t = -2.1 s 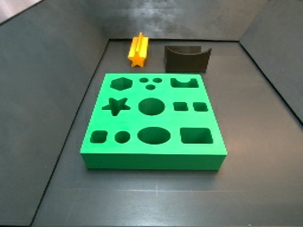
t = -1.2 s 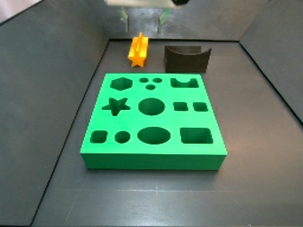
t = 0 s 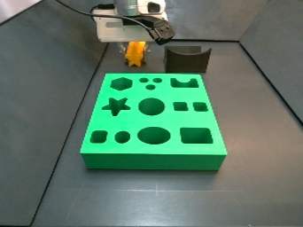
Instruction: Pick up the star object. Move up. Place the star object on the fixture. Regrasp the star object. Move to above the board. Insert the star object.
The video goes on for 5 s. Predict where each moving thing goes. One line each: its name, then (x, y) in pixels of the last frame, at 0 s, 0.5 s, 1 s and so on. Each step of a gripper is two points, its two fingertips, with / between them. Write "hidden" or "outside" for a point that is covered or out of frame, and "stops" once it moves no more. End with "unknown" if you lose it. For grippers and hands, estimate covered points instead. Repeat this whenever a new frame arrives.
yellow star-shaped peg: (136, 49) (137, 48) (137, 46) (137, 32) hidden hidden (141, 4) (156, 8) (169, 6) (183, 6) (191, 10)
gripper: (143, 61)/(131, 61) (143, 60)/(132, 60) (143, 57)/(132, 58) (144, 44)/(132, 45) (144, 29)/(132, 30) (144, 6)/(130, 8) (150, 17)/(135, 17) (164, 25)/(148, 25) (179, 15)/(164, 15) (193, 10)/(177, 11) (204, 10)/(188, 10)

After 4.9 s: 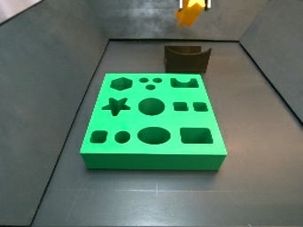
yellow star-shaped peg: (191, 9) (190, 13) (188, 30) (188, 41) stops
gripper: (204, 10)/(188, 10) (203, 9)/(187, 9) (200, 31)/(185, 30) (204, 49)/(178, 48) (212, 31)/(179, 31) (217, 6)/(181, 6) outside outside outside outside outside

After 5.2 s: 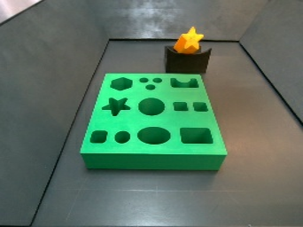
yellow star-shaped peg: (187, 42) (187, 42) (187, 42) (187, 42) (187, 42) (185, 36) (182, 16) (179, 3) hidden hidden (153, 1)
gripper: outside outside outside (212, 25)/(180, 25) (207, 46)/(177, 46) (195, 41)/(181, 41) (190, 19)/(174, 19) outside outside outside outside

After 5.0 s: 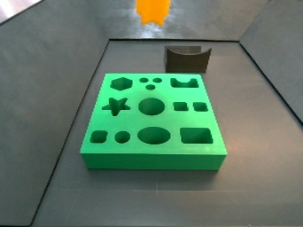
yellow star-shaped peg: (153, 1) (153, 2) (155, 5) (146, 18) (137, 31) (128, 44) (121, 58) (117, 62) (117, 63) (118, 64) (118, 68)
gripper: outside outside outside outside (152, 11)/(129, 5) (138, 32)/(116, 26) (129, 49)/(108, 42) (125, 53)/(105, 45) (126, 53)/(106, 45) (126, 54)/(106, 47) (123, 58)/(104, 50)

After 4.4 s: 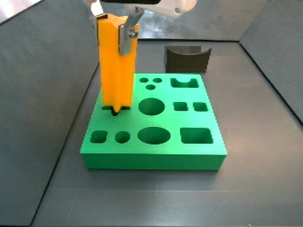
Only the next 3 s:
yellow star-shaped peg: (118, 63) (118, 67) (118, 72) (118, 77) (120, 88) (120, 93) (119, 93)
gripper: (126, 53)/(106, 45) (125, 57)/(105, 49) (122, 58)/(103, 51) (124, 64)/(107, 56) (125, 79)/(110, 70) (125, 83)/(111, 75) (122, 84)/(106, 77)

